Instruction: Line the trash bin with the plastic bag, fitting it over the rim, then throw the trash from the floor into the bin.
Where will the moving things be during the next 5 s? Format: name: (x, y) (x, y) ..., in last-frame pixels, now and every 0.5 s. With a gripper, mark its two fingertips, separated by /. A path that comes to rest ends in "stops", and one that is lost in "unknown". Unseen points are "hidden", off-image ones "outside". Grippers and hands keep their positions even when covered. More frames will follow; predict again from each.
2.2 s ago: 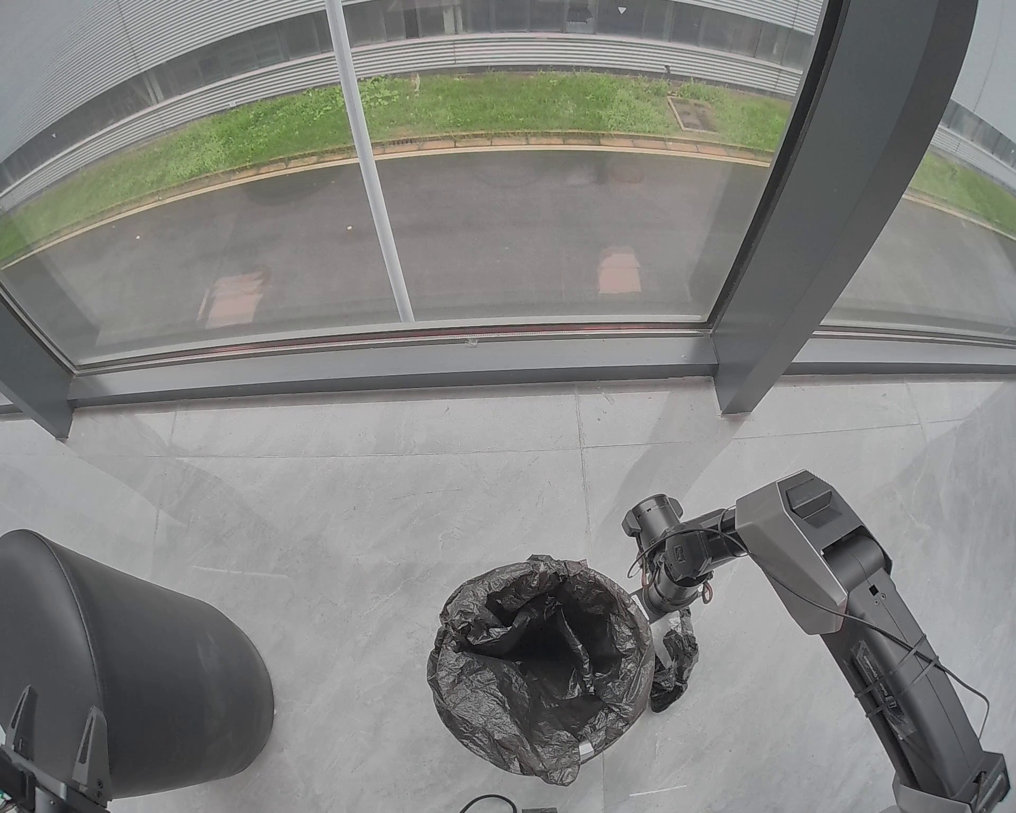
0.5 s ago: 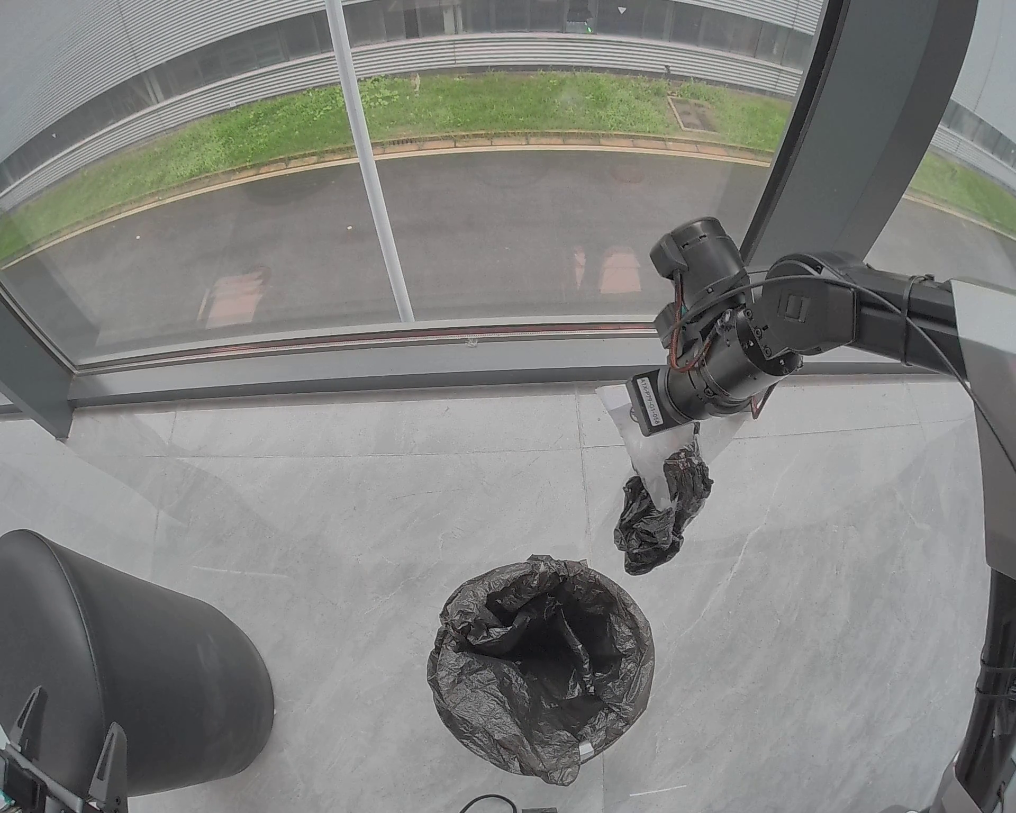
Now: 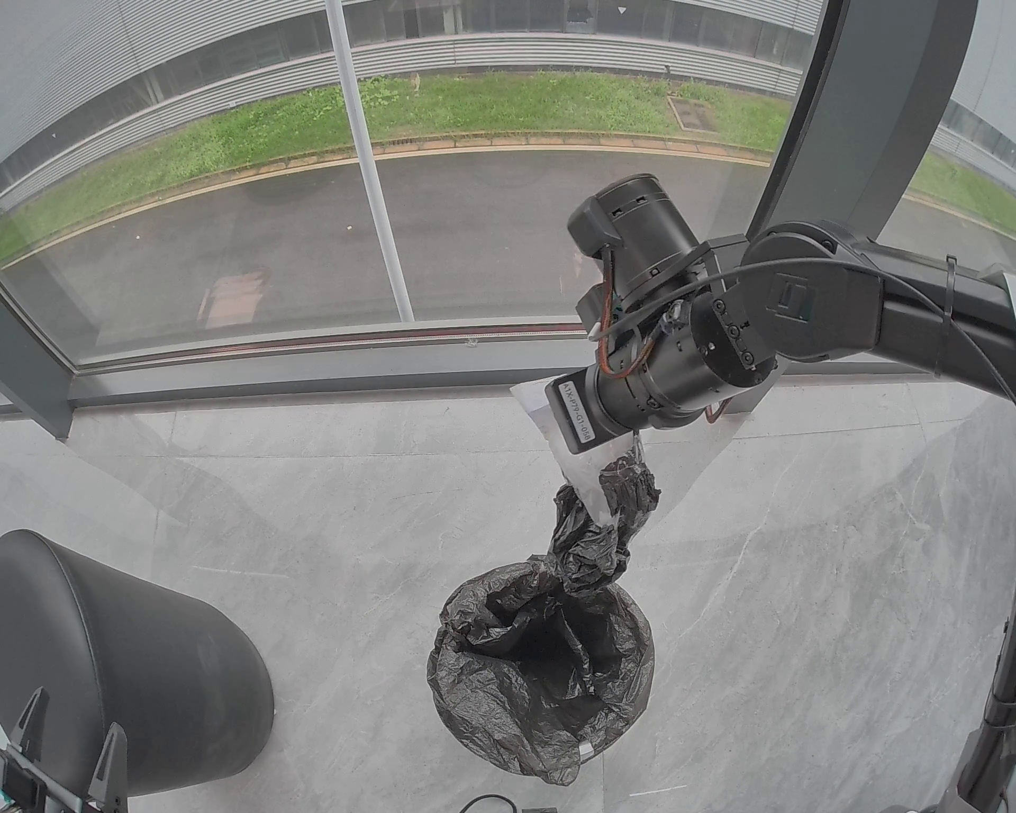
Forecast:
white plastic pouch: (600, 433) (556, 437) (519, 538) hidden hidden hidden (537, 619) hidden hidden (552, 642) (552, 642)
small crumpled black plastic bag: (600, 522) (556, 530) (511, 600) hidden hidden hidden hidden hidden hidden (554, 680) (554, 680)
robot's right gripper: (578, 418)/(584, 415) (544, 418)/(551, 416) (510, 489)/(517, 488) (544, 578)/(550, 577) (564, 609)/(570, 608) (550, 632)/(556, 630) (544, 636)/(565, 631) (503, 645)/(604, 621) (462, 686)/(540, 619) (481, 651)/(549, 589) (482, 661)/(547, 602)

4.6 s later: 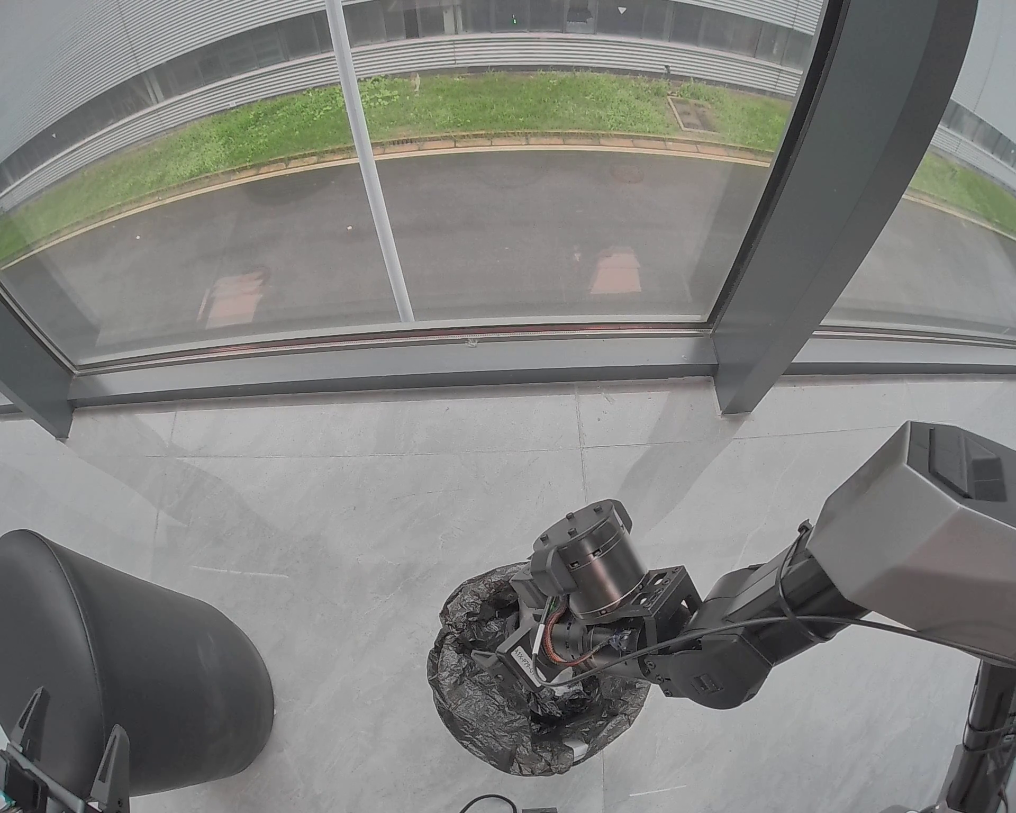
robot's right gripper: (479, 651)/(547, 590) (481, 662)/(547, 603) (481, 665)/(547, 607) (474, 660)/(542, 606) (505, 642)/(516, 633) (518, 644)/(521, 641) (506, 604)/(508, 602) (517, 613)/(520, 611) (524, 619)/(527, 617) (537, 629)/(540, 627) (556, 657)/(559, 656)

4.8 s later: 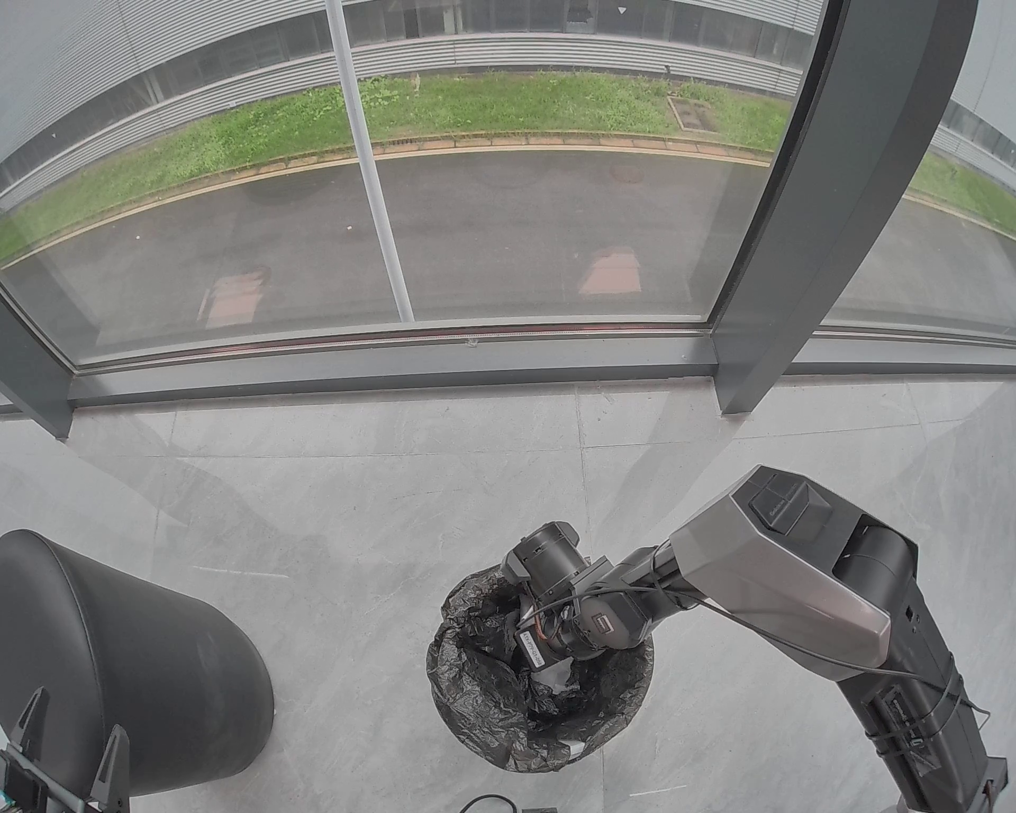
robot's right gripper: (549, 638)/(551, 636) (557, 669)/(560, 667) (556, 674)/(559, 673) (556, 669)/(559, 668) (516, 639)/(518, 638) (482, 634)/(485, 632) (483, 634)/(486, 633) (493, 624)/(496, 623) (566, 511)/(570, 510) (791, 384)/(794, 384) (1011, 397)/(1014, 396)

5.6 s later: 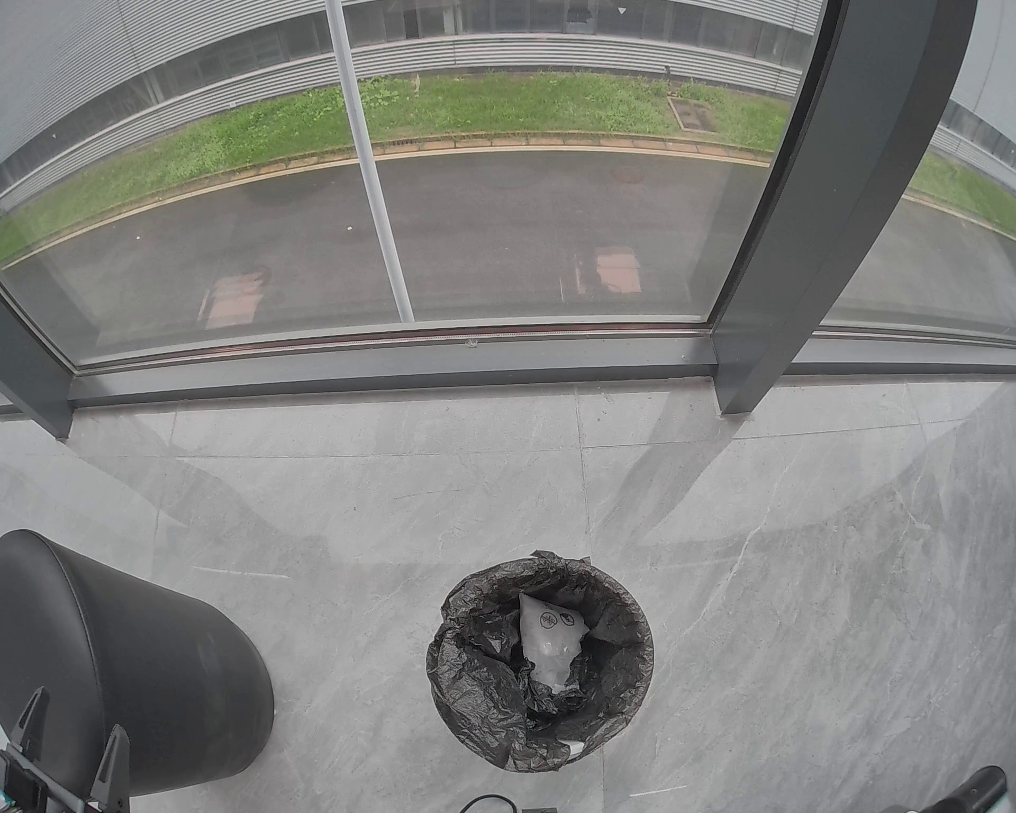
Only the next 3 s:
robot's right gripper: outside outside outside (1000, 649)/(1002, 648) (994, 656)/(996, 654) (993, 656)/(996, 654) (985, 663)/(988, 661)

